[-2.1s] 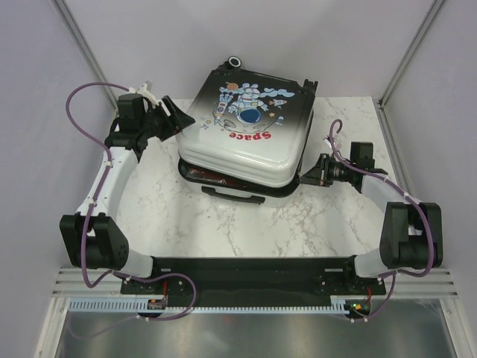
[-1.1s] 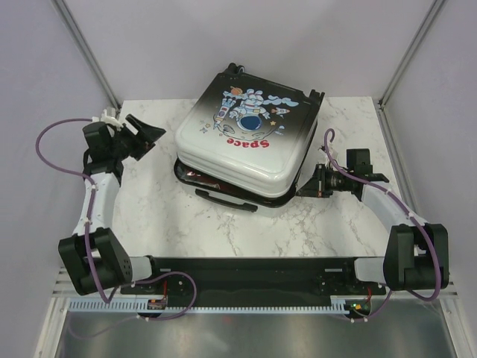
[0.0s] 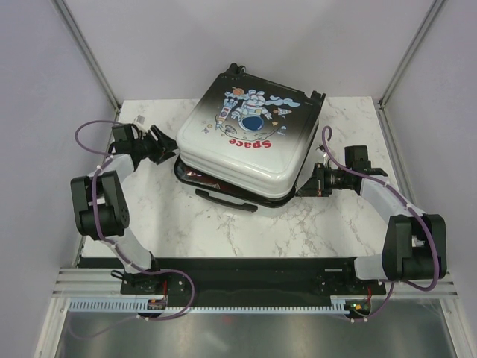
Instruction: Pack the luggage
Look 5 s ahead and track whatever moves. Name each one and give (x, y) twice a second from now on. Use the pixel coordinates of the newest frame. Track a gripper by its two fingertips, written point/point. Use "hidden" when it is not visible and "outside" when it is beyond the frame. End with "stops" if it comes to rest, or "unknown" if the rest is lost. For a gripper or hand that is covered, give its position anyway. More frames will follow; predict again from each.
space-print suitcase: (247, 141) (250, 141) (250, 141) (250, 142) (248, 142) (246, 142) (246, 142) (246, 142) (247, 145) (247, 149) (252, 150)
robot's left gripper: (175, 153)/(182, 145) (178, 148)/(185, 142) (177, 145)/(184, 138) (179, 156)/(183, 147) (171, 153)/(177, 143) (165, 158)/(173, 147) (158, 170)/(166, 161) (172, 167)/(176, 164) (176, 168)/(176, 168) (175, 170)/(175, 170) (178, 173)/(178, 173)
robot's right gripper: (297, 194)/(297, 194) (297, 195)/(297, 195) (297, 196)/(297, 196) (297, 197)/(297, 197) (292, 201)/(292, 201) (295, 201)/(295, 201) (295, 201)/(295, 201) (295, 201)/(295, 201) (296, 204)/(296, 204) (295, 209)/(295, 209) (296, 230)/(296, 230)

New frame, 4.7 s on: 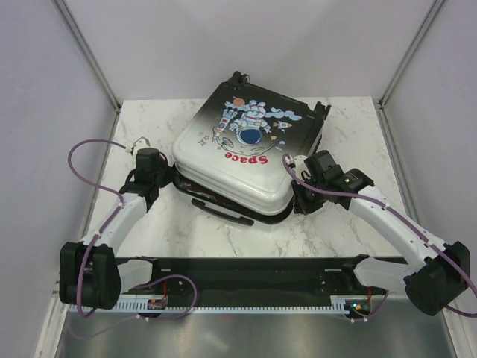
space-print suitcase: (247, 151) (255, 149) (258, 145) stops
robot's left gripper: (174, 171)/(174, 171) (181, 173)/(181, 173) (182, 166)/(182, 166) (183, 150)/(183, 150) (184, 144)/(184, 144) (183, 140)/(183, 140) (182, 139)/(182, 139) (182, 139)/(182, 139) (180, 139)/(180, 139) (179, 142)/(179, 142) (181, 145)/(181, 145)
robot's right gripper: (295, 212)/(295, 212) (296, 231)/(296, 231) (305, 203)/(310, 202) (296, 202)/(316, 198) (289, 194)/(306, 188) (279, 197)/(288, 191) (277, 199)/(280, 196) (278, 199)/(278, 199) (279, 205)/(279, 205) (277, 210)/(277, 210) (276, 214)/(276, 214)

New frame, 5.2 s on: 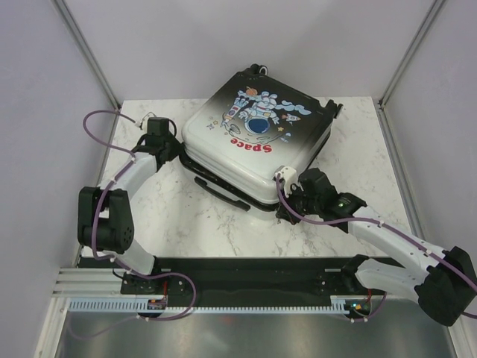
space-print suitcase: (256, 142) (254, 143) (257, 145) (258, 146) (259, 147) (266, 148) (275, 149) (285, 152) (300, 154) (313, 158) (317, 162)
robot's left gripper: (180, 148)/(180, 148) (178, 155)/(178, 155) (185, 165)/(185, 165) (187, 169)/(187, 169) (188, 169)/(188, 169) (193, 170)/(193, 170) (206, 175)/(206, 175) (216, 183)/(216, 183) (233, 194)/(233, 194) (252, 205)/(252, 205) (262, 211)/(262, 211)
robot's right gripper: (276, 215)/(276, 215) (280, 215)/(280, 215) (296, 212)/(296, 212) (296, 210)/(296, 210) (284, 215)/(284, 215) (282, 215)/(282, 215) (280, 214)/(280, 214) (273, 213)/(273, 213) (269, 213)/(269, 213) (268, 219)/(268, 219) (278, 225)/(278, 225)

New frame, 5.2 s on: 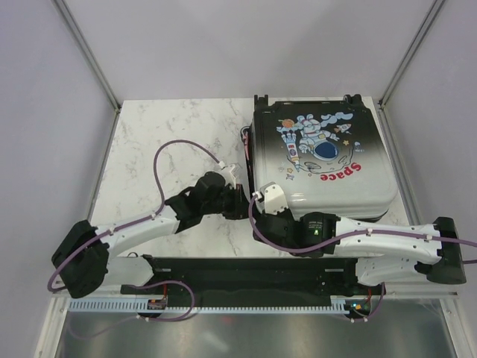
space-print suitcase: (319, 163) (318, 166) (318, 166) (317, 166) (317, 166) (316, 167) (309, 173) (305, 176) (304, 175) (304, 173) (302, 171)
robot's left gripper: (255, 213)/(257, 213) (244, 209)/(249, 212) (243, 230)/(249, 234) (267, 234)/(278, 240) (272, 237)/(279, 240) (271, 238)/(271, 238) (250, 237)/(250, 237) (242, 237)/(242, 237) (242, 234)/(242, 234) (251, 235)/(251, 235) (269, 240)/(269, 240)
robot's right gripper: (273, 226)/(273, 226) (243, 222)/(243, 222) (294, 190)/(296, 190) (295, 172)/(316, 174) (296, 173)/(317, 174) (293, 179)/(313, 179) (289, 176)/(309, 177) (273, 125)/(300, 125) (248, 95)/(271, 97) (247, 96)/(269, 96) (247, 101)/(269, 97)

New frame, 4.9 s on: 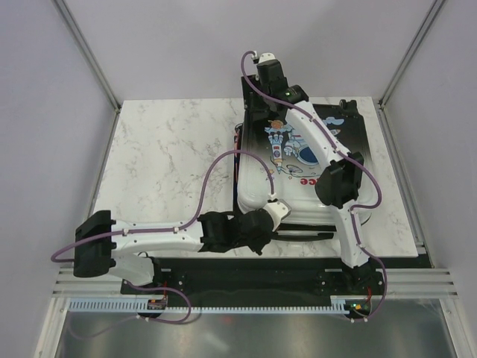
space-print suitcase: (303, 171) (296, 176) (283, 184) (283, 185) (285, 184) (297, 176) (311, 164) (322, 154) (320, 150) (318, 147) (315, 143)
robot's left gripper: (269, 240)/(269, 240) (247, 238)/(247, 238) (222, 236)/(222, 236) (221, 235)/(221, 235) (224, 232)/(224, 232) (256, 228)/(256, 228) (279, 218)/(279, 218) (274, 208)/(274, 208) (268, 202)/(268, 202) (263, 196)/(263, 196) (259, 191)/(259, 191)
robot's right gripper: (247, 101)/(269, 97) (250, 105)/(271, 100) (252, 106)/(274, 103) (342, 104)/(368, 111) (338, 124)/(365, 131) (314, 172)/(336, 165) (308, 232)/(327, 228) (301, 222)/(320, 217) (275, 221)/(294, 210) (266, 217)/(286, 205) (263, 212)/(283, 200)

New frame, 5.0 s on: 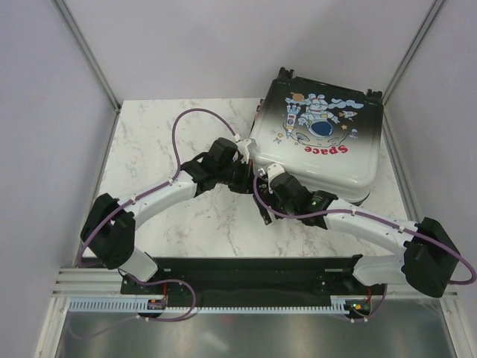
robot's left gripper: (259, 190)/(259, 190) (256, 188)/(256, 188) (248, 186)/(248, 186) (240, 181)/(240, 181) (213, 177)/(213, 177) (227, 190)/(231, 191) (242, 189)/(250, 191) (253, 193)/(261, 194) (262, 191)/(264, 191) (255, 188)/(255, 188) (251, 186)/(251, 186)
robot's right gripper: (263, 212)/(284, 200) (267, 206)/(281, 198) (271, 200)/(271, 200) (268, 201)/(268, 201) (268, 202)/(268, 202) (269, 202)/(269, 202) (266, 210)/(286, 201) (278, 207)/(283, 205) (278, 207)/(283, 205) (279, 210)/(283, 207) (277, 211)/(282, 208)

